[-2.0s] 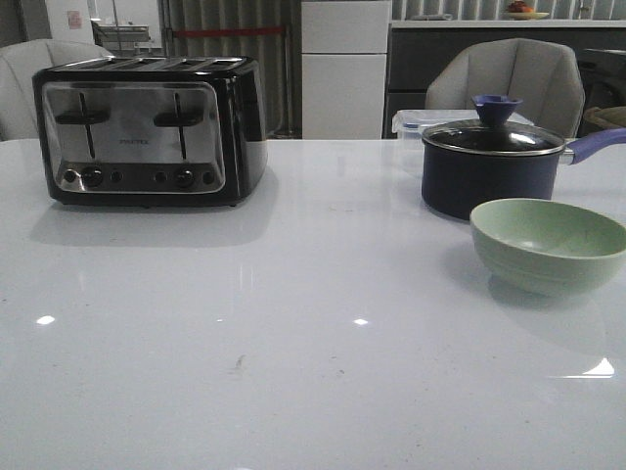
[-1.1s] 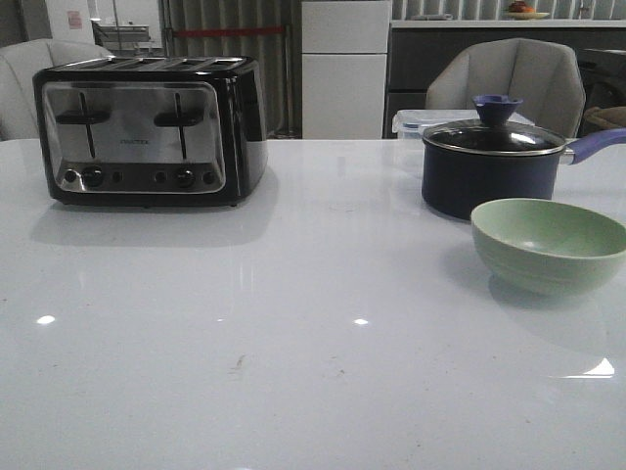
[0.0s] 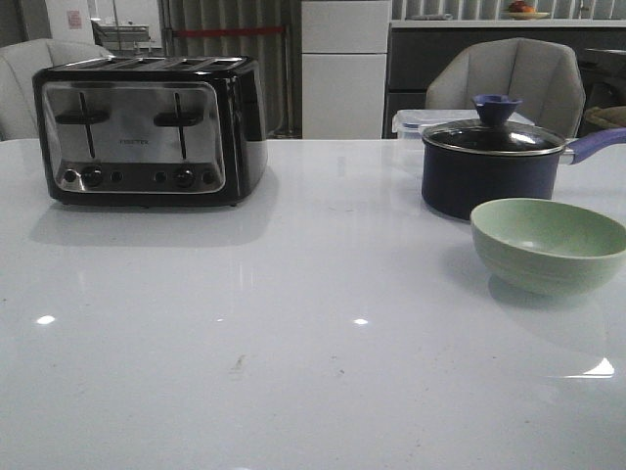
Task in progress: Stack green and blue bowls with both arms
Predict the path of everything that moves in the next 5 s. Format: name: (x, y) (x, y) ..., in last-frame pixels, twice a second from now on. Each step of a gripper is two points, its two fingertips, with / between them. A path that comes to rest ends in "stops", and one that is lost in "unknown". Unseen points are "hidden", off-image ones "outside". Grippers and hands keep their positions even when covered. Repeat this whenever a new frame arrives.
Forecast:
green bowl: (550, 247) (550, 247) (550, 247) (550, 247) (550, 247) (505, 238) (402, 216) (326, 242) (303, 284) (289, 309) (289, 309)
robot's right gripper: outside outside outside outside (590, 236)/outside (597, 250)/(620, 251) (491, 176)/(510, 176) (354, 260)/(372, 258) (336, 304)/(377, 298) (326, 148)/(378, 138) (500, 186)/(545, 159)

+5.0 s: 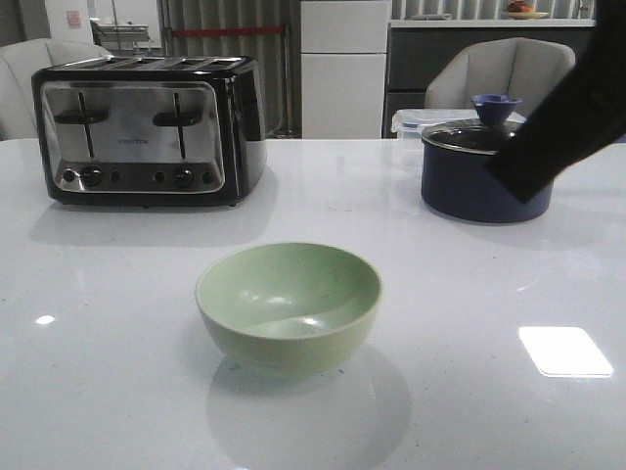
blue bowl: hidden hidden hidden hidden hidden (12, 125) (262, 180) (279, 265) (280, 270) (281, 274) (282, 276)
robot's left gripper: outside outside outside outside outside outside (209, 180)/(220, 179) (230, 260)/(242, 261) (226, 249)/(260, 249) (124, 102)/(160, 97) outside
robot's right gripper: (501, 187)/(545, 159) (533, 205)/(575, 173) (534, 205)/(575, 174) (534, 206)/(575, 174) (534, 206)/(575, 174) (534, 206)/(575, 174) (534, 206)/(575, 174) (534, 206)/(575, 174) (534, 206)/(575, 174) (534, 206)/(575, 174) (544, 193)/(589, 165)

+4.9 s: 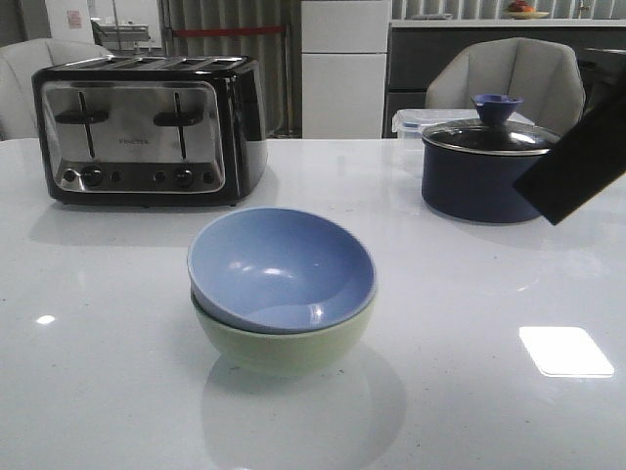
robot's right gripper: (534, 205)/(575, 173) outside outside outside outside outside outside outside outside outside outside

